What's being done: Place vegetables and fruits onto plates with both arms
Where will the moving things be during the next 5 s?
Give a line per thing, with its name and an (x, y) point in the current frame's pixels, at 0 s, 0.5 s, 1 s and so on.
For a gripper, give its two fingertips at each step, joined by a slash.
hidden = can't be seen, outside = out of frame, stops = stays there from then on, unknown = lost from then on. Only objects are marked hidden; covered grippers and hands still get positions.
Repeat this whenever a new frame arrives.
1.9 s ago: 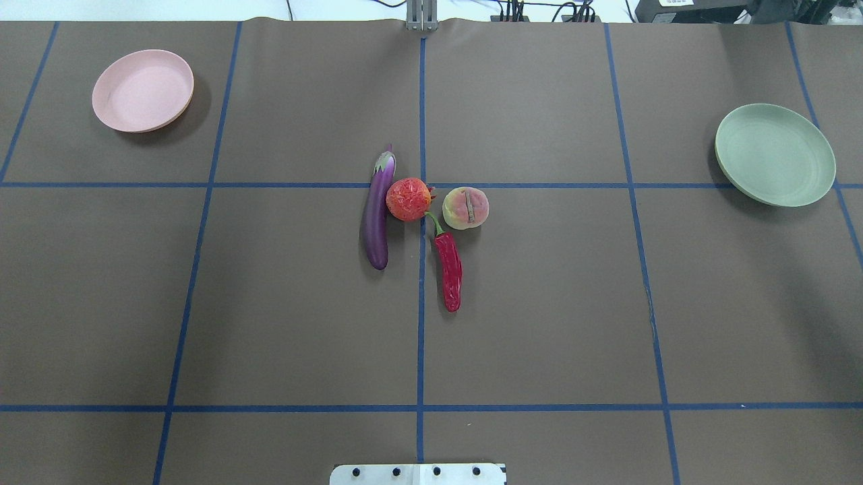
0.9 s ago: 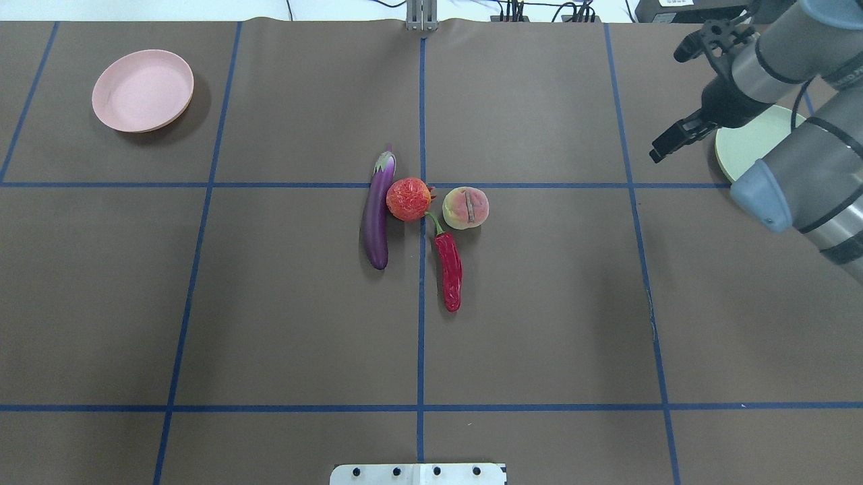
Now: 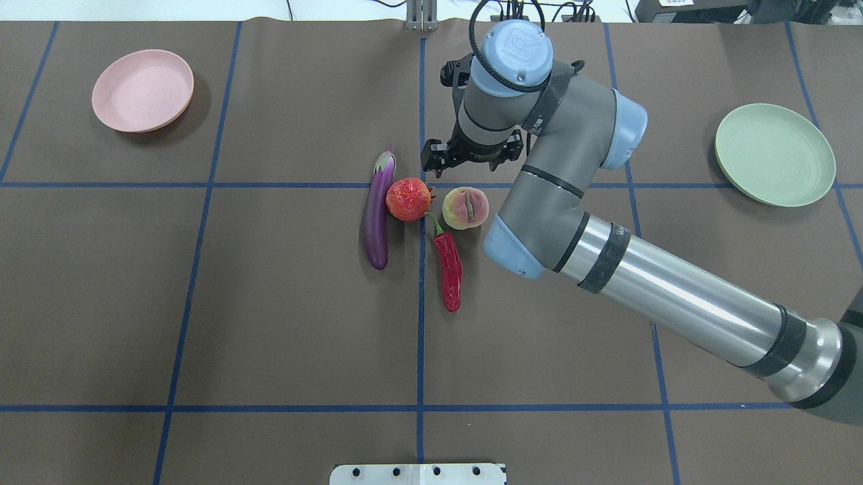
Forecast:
pink-green peach: (465, 207) (465, 207) (464, 211) (469, 209) (495, 173) (585, 133) (750, 124) (784, 141) (816, 157) (814, 165) (813, 170)
robot's right gripper: (435, 177)/(484, 171) (439, 196)/(486, 186) (445, 210)/(491, 198) (445, 211)/(491, 200) (463, 174)/(502, 167) (561, 125)/(597, 114) (744, 129)/(771, 113) (803, 162)/(826, 145) (795, 151)/(829, 135) (755, 123)/(795, 113) (699, 122)/(740, 112)

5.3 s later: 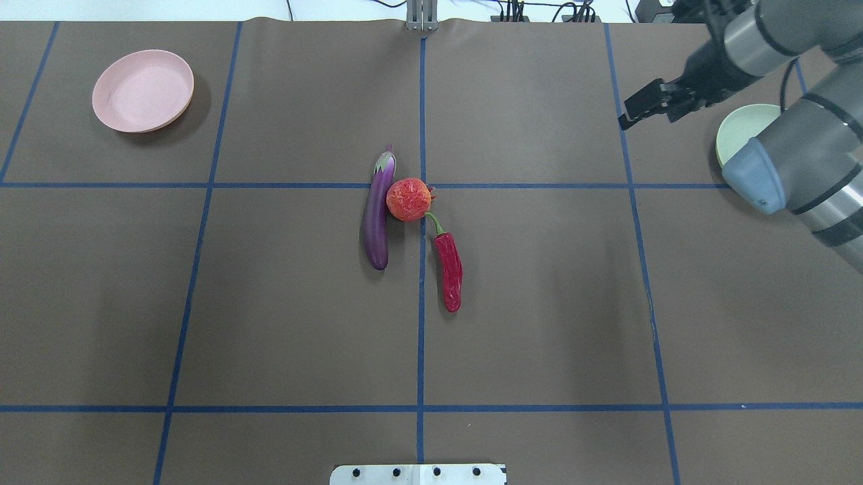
red pomegranate: (409, 199) (409, 199) (409, 199) (409, 199) (412, 193) (435, 171) (539, 110) (655, 97) (755, 125) (772, 141) (769, 143)
robot's right gripper: (618, 127)/(661, 120) (477, 149)/(527, 143) (386, 165)/(436, 158) (380, 189)/(427, 180) (388, 202)/(430, 193) (407, 167)/(446, 160) (531, 110)/(568, 98) (673, 107)/(704, 89) (743, 132)/(775, 114) (794, 122)/(836, 108) outside

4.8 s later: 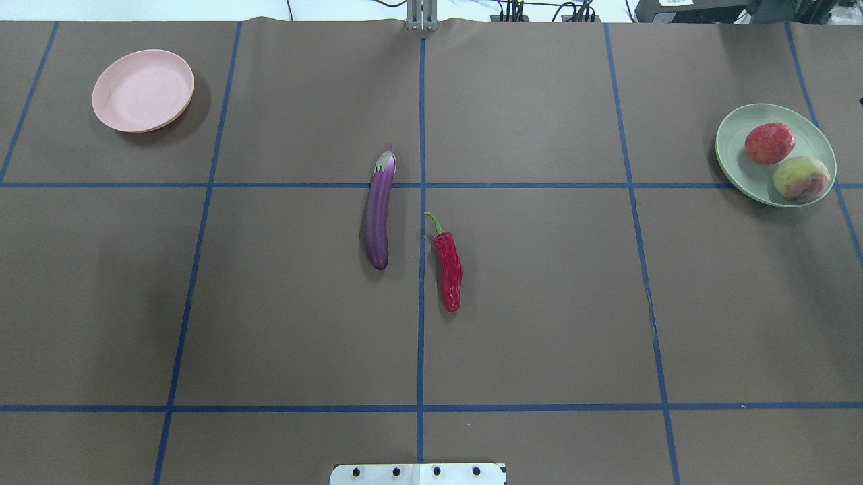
purple eggplant: (379, 209) (379, 209) (379, 209) (379, 209) (379, 209) (379, 209) (379, 209) (378, 201) (319, 167) (243, 124) (167, 82)
robot's left gripper: outside outside/(21, 150) (140, 176)/(185, 176) (276, 235)/(325, 232) (343, 252)/(393, 248) (353, 254)/(393, 251) (355, 254)/(394, 251) (365, 247)/(389, 245) (340, 204)/(360, 203) (224, 136)/(244, 139) (126, 105)/(143, 111)
robot's right gripper: (859, 110)/outside outside outside stops

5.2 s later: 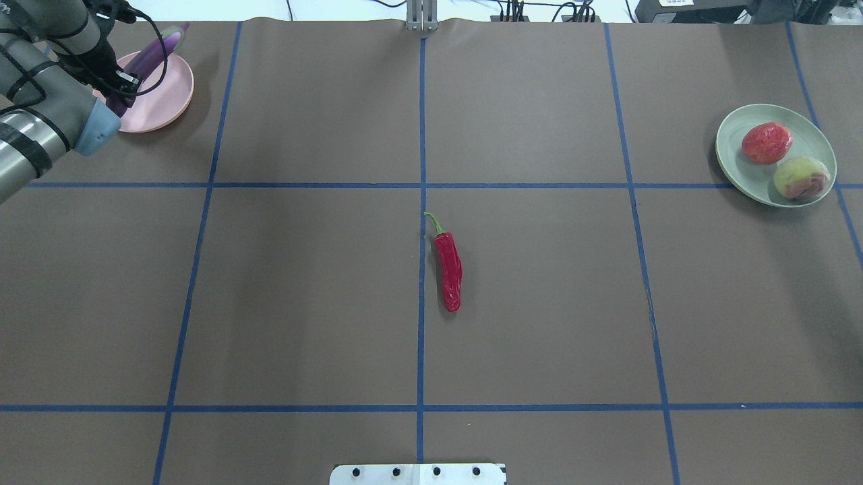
red chili pepper: (449, 267) (449, 267) (449, 267) (449, 267) (449, 267) (449, 267) (447, 259) (398, 196) (256, 98) (219, 95) (183, 91)
robot's left gripper: (117, 104)/(135, 110) (114, 86)/(158, 99) (226, 127)/(274, 126) (364, 236)/(414, 226) (427, 275)/(476, 262) (432, 275)/(471, 265) (443, 271)/(461, 267) (400, 202)/(417, 201) (251, 115)/(268, 119) (152, 78)/(168, 85) (120, 71)/(162, 89)

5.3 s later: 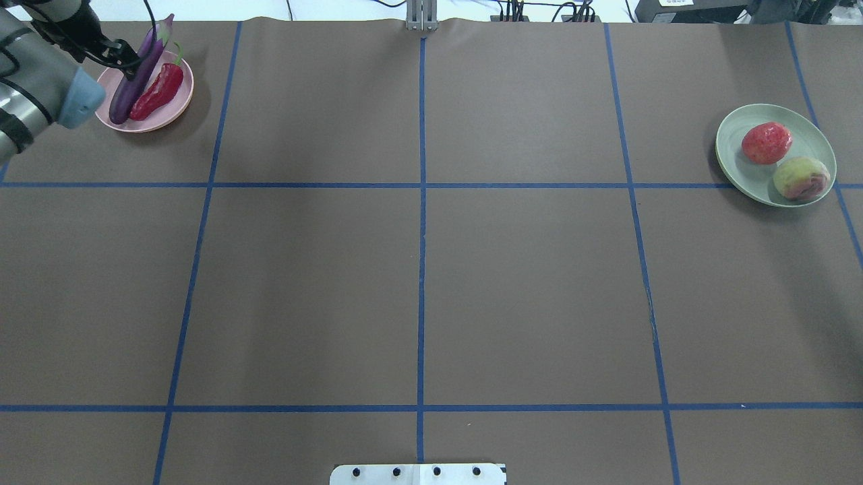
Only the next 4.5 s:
robot's left gripper: (86, 66)/(132, 83) outside/(20, 82) outside outside outside outside outside stops

